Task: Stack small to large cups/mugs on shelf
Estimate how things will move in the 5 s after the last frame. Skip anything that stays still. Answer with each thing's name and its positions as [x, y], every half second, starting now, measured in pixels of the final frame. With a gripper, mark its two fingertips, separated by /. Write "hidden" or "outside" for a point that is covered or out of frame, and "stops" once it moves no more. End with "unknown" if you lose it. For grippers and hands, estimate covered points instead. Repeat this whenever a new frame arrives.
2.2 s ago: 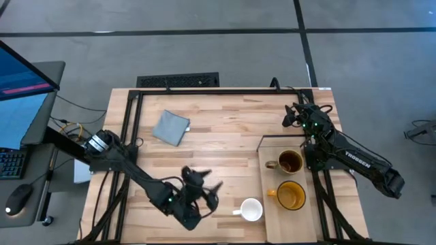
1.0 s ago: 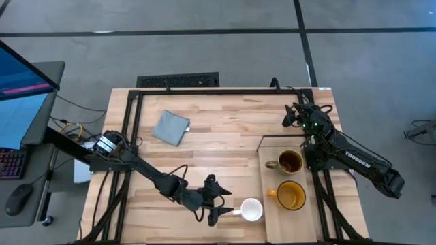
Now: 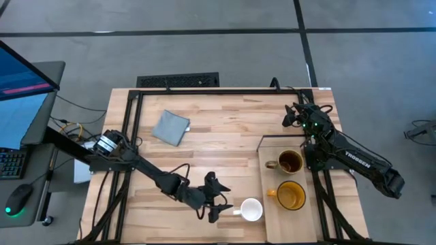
robot's left gripper: [231, 191]/[233, 206] [231, 202]/[231, 215] [234, 209]/[234, 221] [238, 205]/[239, 216] [244, 210]/[244, 222] [244, 209]/[244, 220] [243, 208]/[244, 218] [245, 212]/[245, 216] stops

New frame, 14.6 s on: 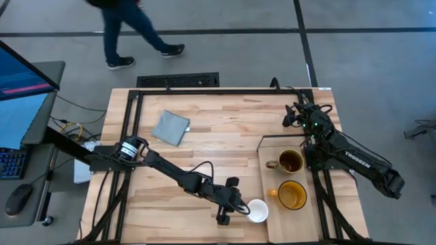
white mug: [256, 210] [258, 208] [261, 209] [270, 217] [282, 221] [286, 223] [288, 225] [290, 227] stops
robot's left gripper: [245, 206]/[245, 208] [247, 203]/[247, 205] [250, 206]/[250, 207] [256, 211]/[256, 213] [272, 220]/[272, 222] [274, 216]/[274, 218] [275, 224]/[275, 226] [278, 221]/[277, 224] [278, 220]/[277, 227] [277, 222]/[277, 229] [277, 223]/[276, 230]

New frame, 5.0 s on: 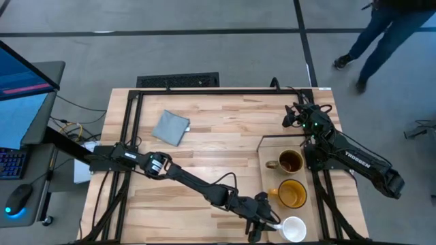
robot's left gripper: [277, 223]/[276, 230] [278, 219]/[278, 226] [276, 221]/[275, 228] [275, 222]/[274, 229] [253, 214]/[253, 221] [231, 193]/[232, 200] [224, 168]/[225, 175] [204, 147]/[205, 153] [187, 132]/[189, 137] [180, 121]/[183, 125] [174, 109]/[177, 113]
robot's right gripper: [285, 106]/[293, 103] [285, 106]/[293, 103] [285, 106]/[293, 103] [285, 106]/[293, 103] [285, 106]/[293, 103] [285, 106]/[293, 103] [285, 106]/[294, 102] [286, 100]/[294, 98] [288, 97]/[296, 94] [290, 96]/[297, 94] [296, 90]/[304, 87]

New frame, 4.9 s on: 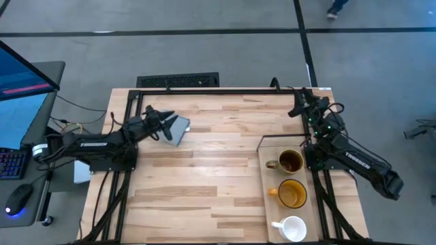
robot's left gripper: [176, 112]/[179, 116] [167, 111]/[170, 115] [163, 116]/[167, 120] [162, 118]/[165, 122] [161, 118]/[164, 122] [161, 118]/[164, 121] [161, 118]/[164, 121] [161, 118]/[164, 121] [160, 117]/[164, 121] [160, 117]/[164, 121] [158, 115]/[162, 118]
robot's right gripper: [295, 90]/[303, 87] [302, 93]/[311, 90] [304, 98]/[313, 95] [302, 99]/[311, 97] [301, 97]/[310, 95] [299, 99]/[308, 97] stops

